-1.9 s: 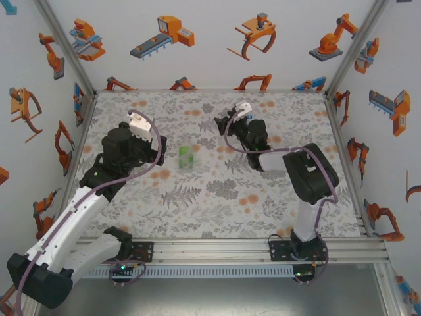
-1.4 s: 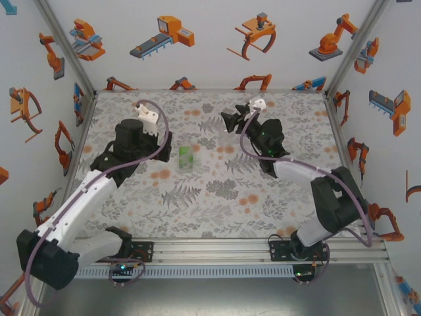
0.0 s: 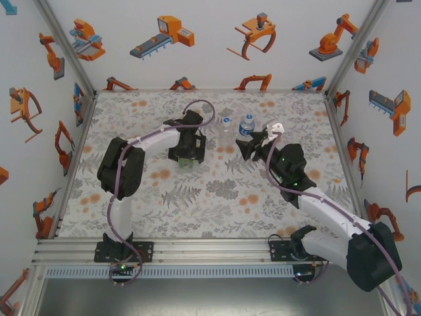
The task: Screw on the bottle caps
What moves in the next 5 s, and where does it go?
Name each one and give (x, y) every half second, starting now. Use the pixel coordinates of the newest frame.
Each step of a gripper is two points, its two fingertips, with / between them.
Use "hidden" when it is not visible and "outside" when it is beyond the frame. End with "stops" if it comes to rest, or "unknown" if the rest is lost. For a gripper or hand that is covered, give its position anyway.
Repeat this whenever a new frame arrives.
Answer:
clear bottle with green label: (186, 157) (186, 157) (186, 157) (185, 149) (184, 135) (174, 129) (157, 129) (141, 126) (129, 124) (135, 124) (157, 132)
robot's left gripper: (183, 151)/(201, 152) (183, 152)/(198, 153) (183, 153)/(196, 153) (181, 153)/(192, 155) (184, 130)/(194, 135) (178, 133)/(184, 143) (157, 126)/(166, 137) (128, 121)/(142, 128) (124, 121)/(139, 127) (131, 121)/(144, 128) (155, 127)/(165, 137)
robot's right gripper: (240, 133)/(252, 127) (240, 134)/(252, 128) (240, 135)/(252, 129) (240, 137)/(251, 131) (228, 142)/(237, 135) (200, 161)/(208, 155) (185, 183)/(192, 179) (172, 197)/(183, 191) (172, 200)/(181, 194) (176, 198)/(182, 194) (204, 188)/(211, 185)

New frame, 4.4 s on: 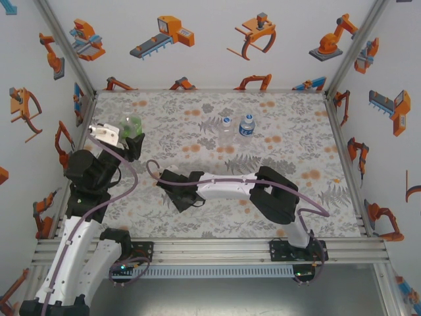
clear bottle with green label: (130, 123) (152, 129) (172, 142) (175, 145) stops
robot's left gripper: (127, 121)/(141, 127) (151, 126)/(161, 135) (173, 138)/(180, 151) (177, 141)/(182, 154) stops
robot's right gripper: (175, 199)/(182, 194) (196, 189)/(203, 186) (220, 187)/(228, 185) stops

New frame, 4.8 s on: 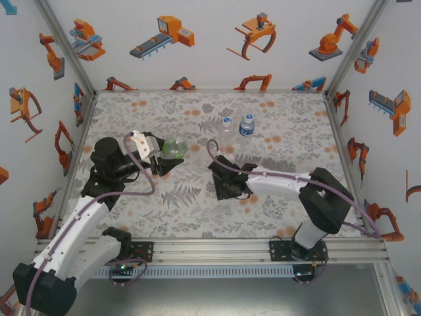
clear bottle with green label: (176, 145) (176, 145) (176, 147) (177, 148) (177, 149) (177, 149) (177, 149) (177, 149) (177, 149) (182, 154) (188, 163)
robot's left gripper: (177, 142)/(182, 155) (177, 142)/(182, 155) (177, 142)/(183, 156) (178, 144)/(183, 157) (178, 145)/(183, 158) (179, 145)/(184, 158) (179, 145)/(184, 158) (179, 145)/(184, 158) (179, 145)/(184, 158) (181, 147)/(185, 161) (194, 166)/(195, 181)
robot's right gripper: (217, 187)/(227, 185) (218, 185)/(224, 185) (223, 183)/(228, 185) (234, 181)/(242, 183) (222, 184)/(233, 181) (219, 188)/(228, 185) (220, 189)/(227, 186) (220, 190)/(228, 187) (221, 190)/(228, 188) (216, 176)/(224, 172) (222, 167)/(227, 159)

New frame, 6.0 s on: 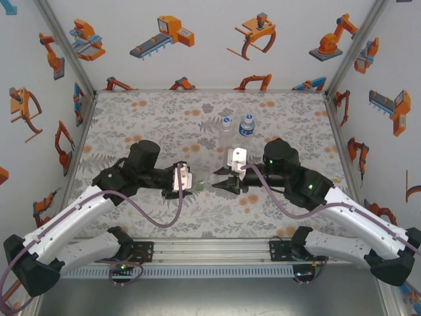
robot's left gripper: (199, 177)/(197, 192) (198, 178)/(197, 193) (199, 180)/(197, 195) (199, 182)/(197, 197) (200, 186)/(197, 201) (197, 184)/(195, 199) (196, 180)/(195, 195) (199, 178)/(199, 193) (201, 180)/(200, 196) stops
robot's right gripper: (209, 181)/(211, 170) (210, 182)/(210, 171) (210, 186)/(210, 174) (209, 189)/(208, 177) (208, 196)/(206, 185) (204, 186)/(205, 176) (211, 168)/(217, 170) (215, 160)/(224, 165) (213, 174)/(220, 158) (210, 191)/(209, 174) (210, 193)/(209, 179)

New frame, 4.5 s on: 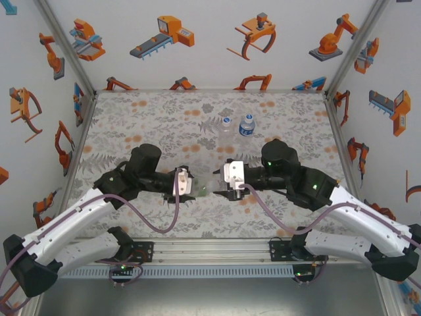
robot's left gripper: (202, 182)/(200, 197) (202, 182)/(200, 197) (200, 183)/(199, 198) (199, 178)/(199, 192) (202, 178)/(201, 193) (203, 182)/(201, 197) (203, 183)/(201, 198) (203, 183)/(201, 198) (200, 178)/(199, 193) (201, 175)/(201, 189) (200, 173)/(201, 187)
robot's right gripper: (210, 191)/(209, 174) (210, 193)/(209, 179) (208, 182)/(210, 174) (218, 164)/(222, 167) (215, 161)/(225, 155) (210, 191)/(210, 173) (210, 192)/(210, 178) (210, 190)/(210, 179) (212, 173)/(217, 169) (211, 163)/(220, 162) (210, 161)/(216, 162)

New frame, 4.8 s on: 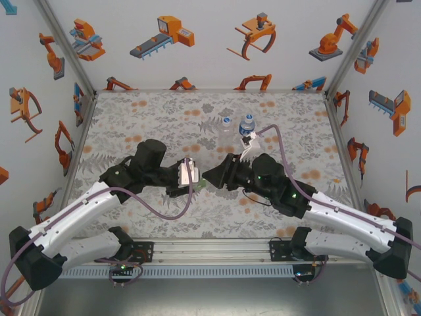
clear bottle with green label: (199, 180) (199, 180) (205, 156) (208, 138) stops
robot's left gripper: (201, 174)/(201, 188) (199, 165)/(201, 191) (195, 156)/(200, 184) (186, 145)/(198, 169) (183, 141)/(198, 161) (183, 141)/(198, 161) (180, 138)/(196, 158) (160, 130)/(182, 142) (128, 145)/(152, 148) (117, 150)/(140, 148) (121, 148)/(143, 147)
robot's right gripper: (209, 162)/(216, 162) (210, 159)/(217, 160) (210, 135)/(219, 134) (203, 116)/(211, 114) (198, 115)/(206, 113) (199, 115)/(208, 112) (200, 107)/(212, 103) (234, 113)/(259, 108) (279, 141)/(303, 144) (286, 147)/(309, 151) (285, 149)/(307, 152)

